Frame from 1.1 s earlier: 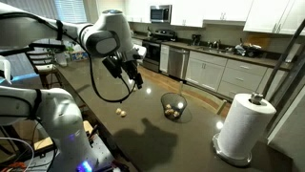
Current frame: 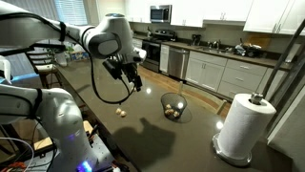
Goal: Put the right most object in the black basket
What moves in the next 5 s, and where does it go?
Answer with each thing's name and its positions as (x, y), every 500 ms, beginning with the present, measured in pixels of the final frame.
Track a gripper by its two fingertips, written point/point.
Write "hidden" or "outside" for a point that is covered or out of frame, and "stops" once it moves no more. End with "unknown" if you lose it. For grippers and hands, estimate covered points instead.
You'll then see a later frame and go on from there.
gripper: (139, 91)/(131, 83) (133, 98)/(127, 91) (127, 107)/(120, 101) (124, 112)/(116, 106) (124, 113)/(116, 106) (126, 113)/(118, 107) (129, 116)/(121, 110) (129, 119)/(124, 115) (130, 119)/(124, 115) (130, 119)/(122, 113) (127, 119)/(123, 116)

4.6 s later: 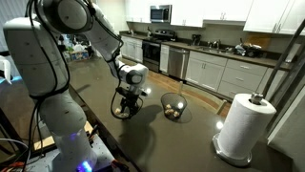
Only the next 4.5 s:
small beige garlic bulb: (125, 115) (125, 115) (127, 111) (133, 99) (143, 93) (154, 89) (164, 86) (168, 89) (170, 104) (171, 106)
gripper: (129, 119)/(122, 113) (127, 119)/(124, 116) (127, 116)/(125, 114) (134, 102)/(132, 101) (145, 88)/(144, 87) (158, 83)/(156, 82) (164, 88)/(163, 87) (169, 91)/(168, 90) (171, 92)/(168, 89) (171, 91)/(166, 87)

